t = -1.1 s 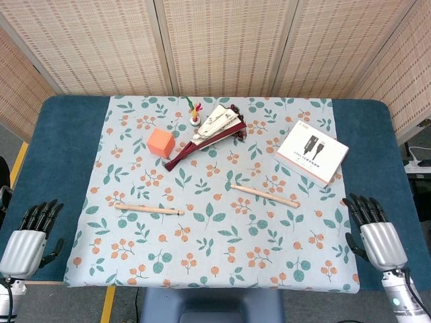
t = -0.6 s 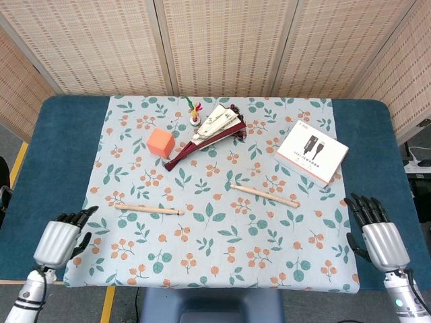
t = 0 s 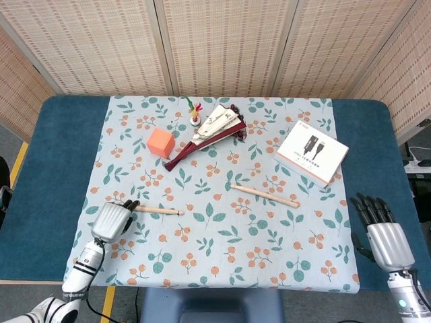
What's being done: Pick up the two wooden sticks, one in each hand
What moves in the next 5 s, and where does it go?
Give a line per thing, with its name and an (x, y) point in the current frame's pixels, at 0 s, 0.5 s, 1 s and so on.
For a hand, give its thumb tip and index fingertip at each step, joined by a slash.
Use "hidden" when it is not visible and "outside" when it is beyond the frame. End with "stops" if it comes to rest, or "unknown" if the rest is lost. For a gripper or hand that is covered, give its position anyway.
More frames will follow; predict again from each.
wooden stick: (149, 209) (149, 209) (147, 209) (148, 214) (151, 210) (141, 206) (135, 203) (135, 202) (137, 201) (135, 201) (130, 199)
wooden stick: (265, 195) (265, 195) (265, 195) (265, 195) (265, 195) (265, 195) (265, 195) (266, 199) (269, 207) (270, 210) (269, 212)
left robot hand: (131, 219)/(139, 202) (138, 218)/(146, 202) (137, 216)/(142, 202) (139, 216)/(143, 204) (140, 214)/(144, 202) (130, 211)/(133, 199) (124, 208)/(126, 196) (124, 207)/(126, 195) (123, 206)/(126, 194) (121, 206)/(124, 194) (118, 204)/(121, 193)
right robot hand: (353, 233)/(351, 199) (352, 236)/(349, 201) (350, 240)/(347, 205) (348, 240)/(345, 204) (337, 235)/(333, 201) (300, 215)/(292, 192) (284, 206)/(278, 188) (280, 206)/(275, 191) (280, 206)/(276, 193) (280, 208)/(277, 196) (280, 210)/(276, 198)

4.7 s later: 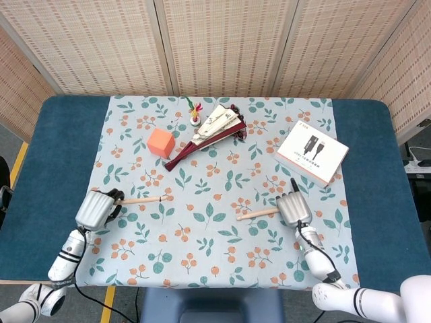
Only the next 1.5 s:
wooden stick: (133, 201) (128, 198) (129, 190) (142, 187)
wooden stick: (271, 211) (268, 213) (256, 206) (231, 197)
left robot hand: (120, 206)/(123, 194) (116, 204)/(119, 192) (119, 197)/(120, 186) (133, 194)/(133, 184)
right robot hand: (281, 209)/(277, 197) (279, 211)/(276, 199) (271, 206)/(267, 193) (247, 198)/(244, 184)

